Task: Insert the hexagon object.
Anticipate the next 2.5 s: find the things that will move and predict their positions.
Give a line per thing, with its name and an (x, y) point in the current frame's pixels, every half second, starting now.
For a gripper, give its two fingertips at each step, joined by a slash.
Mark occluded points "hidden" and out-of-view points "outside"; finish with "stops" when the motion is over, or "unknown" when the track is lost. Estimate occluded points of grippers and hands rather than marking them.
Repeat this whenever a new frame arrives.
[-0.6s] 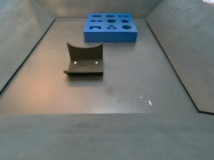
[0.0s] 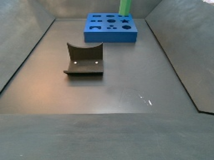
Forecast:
green hexagonal peg: (125, 3) (127, 10) (130, 14) (130, 15) (128, 18) (126, 23)
robot gripper: outside (122, 6)/(133, 6) (125, 11)/(136, 11) (125, 12)/(137, 12) (123, 15)/(134, 15) (121, 20)/(132, 20)

